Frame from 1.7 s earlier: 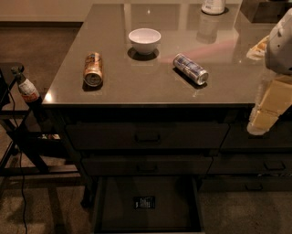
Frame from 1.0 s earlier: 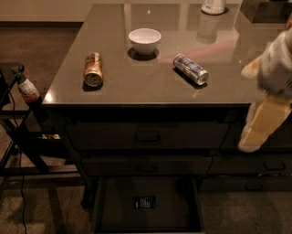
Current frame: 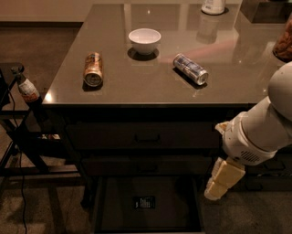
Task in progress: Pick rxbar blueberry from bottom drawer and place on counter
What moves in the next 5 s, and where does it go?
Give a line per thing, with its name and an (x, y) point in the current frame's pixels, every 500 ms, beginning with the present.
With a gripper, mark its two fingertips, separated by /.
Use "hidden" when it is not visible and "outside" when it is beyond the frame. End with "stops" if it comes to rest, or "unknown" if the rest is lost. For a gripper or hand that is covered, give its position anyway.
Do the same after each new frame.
robot gripper: (216, 127)/(209, 197) (211, 141)/(203, 202) (207, 150)/(199, 206) (204, 156)/(195, 209) (198, 167)/(188, 216) (193, 173)/(185, 221) (185, 180)/(177, 226) (177, 186)/(170, 229) (173, 188)/(167, 230) (170, 187)/(163, 227) (166, 187)/(160, 225)

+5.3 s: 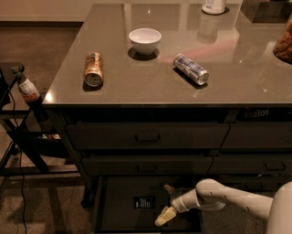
robot gripper: (164, 186)/(157, 223) (162, 187)/(155, 224) (160, 188)/(153, 225) (157, 188)/(151, 225) (155, 186)/(149, 223) (153, 186)/(147, 222) (153, 186)/(146, 221) (152, 186)/(146, 221) (152, 186)/(146, 221) (151, 187)/(145, 220) (151, 187)/(146, 217)

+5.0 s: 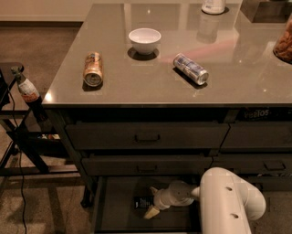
dark blue rxbar blueberry: (144, 202) (144, 202) (144, 202) (145, 201) (146, 198) (144, 201) (143, 202) (149, 204) (155, 206) (155, 206) (157, 203)
robot gripper: (151, 187)/(146, 217) (150, 188)/(145, 213) (148, 190)/(144, 210) (148, 191)/(144, 207) (147, 191)/(145, 204) (145, 194)/(143, 207) (144, 196)/(142, 209) (150, 197)/(147, 210) (157, 200)/(153, 213) (158, 200)/(154, 213) (160, 197)/(156, 210)

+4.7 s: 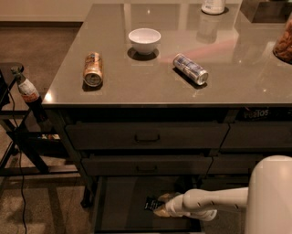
dark blue rxbar blueberry: (156, 205) (158, 203) (160, 198) (161, 193) (163, 188) (164, 181) (165, 175) (167, 168) (168, 159) (170, 150) (173, 136)
robot gripper: (158, 199)/(154, 212) (161, 197)/(156, 210) (163, 193)/(158, 206) (165, 187)/(159, 201) (167, 182)/(161, 196) (168, 176)/(161, 190) (169, 169)/(162, 184) (170, 162)/(163, 178) (172, 152)/(164, 169) (174, 143)/(166, 160) (178, 130)/(169, 148)

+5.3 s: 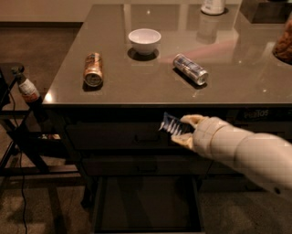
dark blue rxbar blueberry: (176, 126) (180, 111) (179, 108) (173, 75) (170, 74) (164, 68) (158, 62) (152, 68) (149, 73) (147, 76) (148, 75)
robot gripper: (181, 119)/(172, 138) (184, 103)/(175, 122) (183, 100)/(173, 119) (178, 66)/(167, 86) (175, 65)/(165, 85) (169, 59)/(159, 77) (162, 53)/(154, 69) (156, 60)/(148, 75) (154, 64)/(146, 79) stops

